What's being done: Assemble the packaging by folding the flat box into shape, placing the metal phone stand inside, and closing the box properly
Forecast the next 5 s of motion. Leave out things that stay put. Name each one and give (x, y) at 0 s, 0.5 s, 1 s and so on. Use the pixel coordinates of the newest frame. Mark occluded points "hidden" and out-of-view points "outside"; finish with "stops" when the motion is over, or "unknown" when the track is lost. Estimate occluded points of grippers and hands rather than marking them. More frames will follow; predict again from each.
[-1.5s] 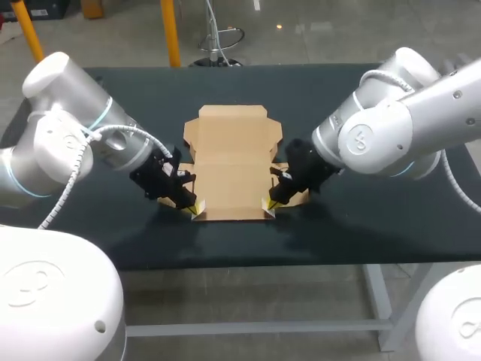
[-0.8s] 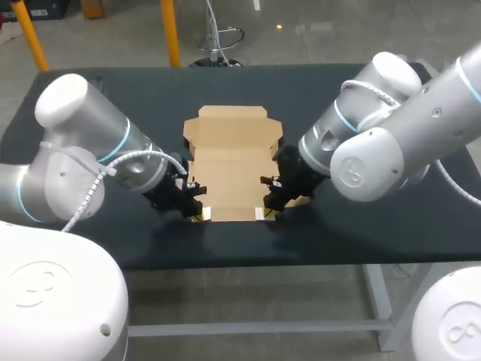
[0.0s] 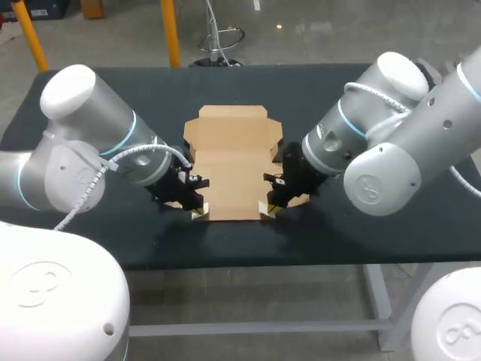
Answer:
robot's left gripper: (199, 208) (187, 191) (173, 174) (165, 159) (168, 154) (165, 139) (163, 125) (160, 120) (154, 121) (151, 122) (146, 125)
robot's right gripper: (272, 208) (292, 191) (311, 166) (316, 154) (318, 153) (320, 142) (308, 132) (298, 128) (290, 128) (286, 129) (280, 130)

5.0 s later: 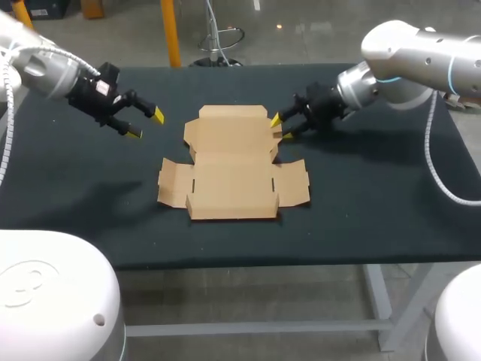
brown cardboard box: (234, 165) (233, 162) (233, 160) (233, 157) (235, 151) (234, 145) (231, 139) (227, 135) (225, 130) (222, 126) (219, 122)
robot's left gripper: (146, 125) (142, 128) (145, 128) (148, 124) (150, 120) (154, 112) (160, 103) (170, 95) (171, 94) (183, 89) (189, 87)
robot's right gripper: (280, 130) (274, 131) (273, 125) (277, 119) (277, 113) (281, 105) (278, 98) (275, 95) (273, 92) (270, 87) (268, 84)

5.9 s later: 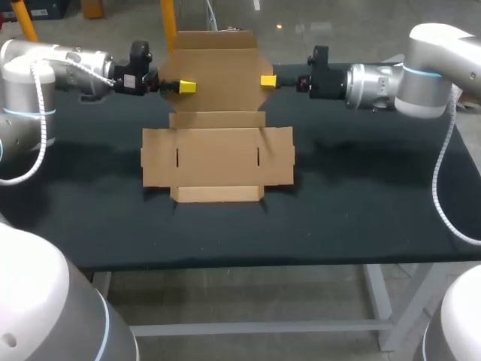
brown cardboard box: (217, 119) (217, 118) (219, 110) (221, 102) (222, 96) (222, 95) (224, 93) (228, 90) (232, 95) (234, 98) (234, 100)
robot's left gripper: (190, 86) (190, 85) (193, 77) (194, 68) (195, 63) (195, 63) (194, 62) (200, 61) (204, 66) (205, 71) (203, 73)
robot's right gripper: (266, 82) (270, 81) (288, 88) (302, 98) (308, 115) (301, 113) (293, 136) (296, 151) (299, 164) (291, 170) (282, 170)

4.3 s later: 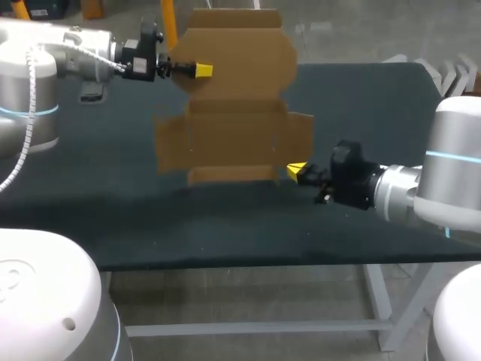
brown cardboard box: (234, 97) (234, 99) (233, 101) (233, 104) (233, 104) (233, 104) (233, 104) (233, 104) (233, 104) (233, 104) (233, 108)
robot's left gripper: (205, 69) (203, 72) (204, 74) (203, 79) (203, 78) (203, 78) (203, 78) (203, 78) (203, 78) (203, 79) (203, 83)
robot's right gripper: (295, 169) (286, 170) (277, 171) (268, 169) (263, 171) (248, 178) (238, 179) stops

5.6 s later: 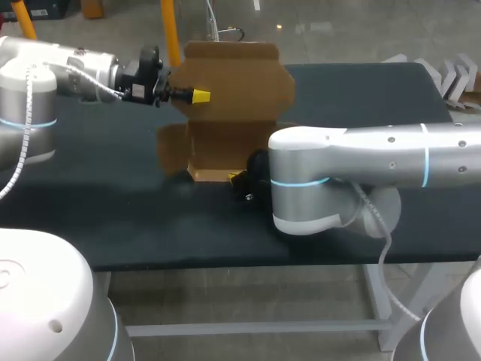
brown cardboard box: (233, 114) (233, 118) (233, 122) (233, 124) stops
robot's left gripper: (203, 95) (203, 103) (203, 111) (203, 113) stops

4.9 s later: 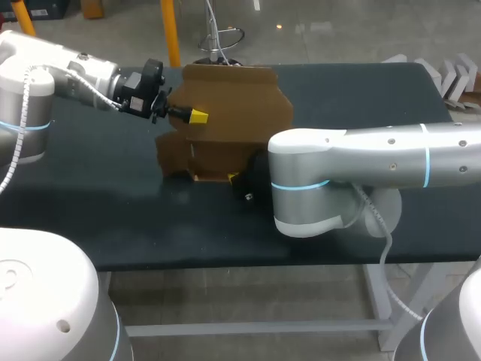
robot's right gripper: (235, 177) (238, 182) (258, 193) (287, 202) (318, 208) (344, 193) (334, 176) (323, 162) (308, 156) (300, 158) (293, 164)

